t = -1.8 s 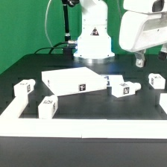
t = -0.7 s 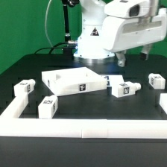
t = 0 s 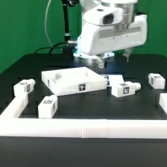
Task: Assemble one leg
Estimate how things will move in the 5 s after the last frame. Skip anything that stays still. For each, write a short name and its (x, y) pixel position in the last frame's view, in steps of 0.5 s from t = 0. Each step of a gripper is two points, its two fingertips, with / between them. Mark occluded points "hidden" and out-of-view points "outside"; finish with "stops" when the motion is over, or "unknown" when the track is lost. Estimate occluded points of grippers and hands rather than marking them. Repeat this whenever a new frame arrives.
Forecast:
white square tabletop: (73, 81) (73, 81) (73, 81) (72, 82) (71, 83) (82, 89) (86, 93) (89, 97) (100, 102) (118, 106) (128, 108)
white table leg with tags: (125, 89) (125, 89) (125, 89) (125, 89) (125, 89) (128, 91) (132, 92) (136, 92) (141, 92) (144, 92) (145, 91)
white table leg with tags: (48, 107) (48, 107) (48, 107) (48, 107) (48, 107) (48, 107) (48, 107) (47, 108) (45, 108) stops
gripper: (104, 67)/(122, 63) (97, 69)/(114, 65) (85, 74)/(102, 69) (84, 80)/(98, 76) (91, 79)/(93, 79) (103, 81)/(104, 81) (106, 86)/(108, 86) (106, 88)/(107, 87) (110, 93)/(110, 92) (116, 97)/(115, 96) (122, 98)/(122, 97)

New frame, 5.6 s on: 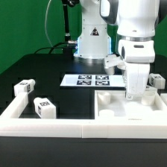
gripper: (128, 98)/(128, 97) (133, 86)/(131, 78) (139, 79)/(144, 72) (137, 77)/(149, 72) (134, 77)/(151, 73) (132, 79)/(149, 75) (131, 80)/(149, 75) (131, 81)/(149, 75) (131, 83)/(148, 77) (130, 82)/(148, 80) (129, 87)/(147, 84)

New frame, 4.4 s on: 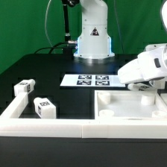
white table leg with tags: (144, 90) (144, 90) (144, 90) (143, 83) (140, 70) (143, 68) (146, 60) (152, 60) (153, 63) (153, 72) (157, 83)
gripper: (129, 82)/(148, 79) (129, 85)/(147, 82) (129, 91)/(146, 87) (133, 89)/(141, 87) (130, 67)/(139, 66) (131, 70)/(139, 69) (133, 63)/(142, 62) (143, 66)/(152, 65) (143, 70)/(152, 69) (140, 79)/(150, 79) (148, 96)/(158, 95)

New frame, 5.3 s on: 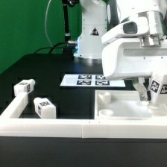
white table leg with tags: (160, 89) (163, 90) (165, 92) (165, 94) (164, 96) (164, 98) stops
gripper: (148, 100)/(159, 99) (153, 101)/(164, 99) (155, 102)/(165, 100) (155, 106)/(165, 104) (154, 107)/(165, 106) (150, 106)/outside (148, 86)/outside (153, 91)/outside (149, 90)/outside (156, 88)/outside (160, 90)/outside

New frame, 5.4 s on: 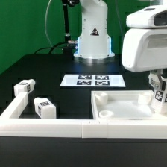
white square tabletop: (130, 108) (133, 107) (135, 106) (135, 107) stops
gripper: (162, 90)/outside (161, 89)/outside (158, 88)/outside (159, 88)/outside (164, 87)/outside (155, 86)/outside (149, 90)/outside (151, 91)/outside (159, 91)/outside (158, 90)/outside (161, 89)/outside

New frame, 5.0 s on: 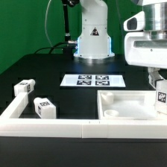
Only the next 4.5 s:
gripper: (161, 89)/outside (159, 88)/outside (153, 90)/outside (153, 93)/outside (155, 93)/outside (162, 92)/outside (160, 91)/outside (161, 90)/outside (156, 90)/outside (149, 91)/outside

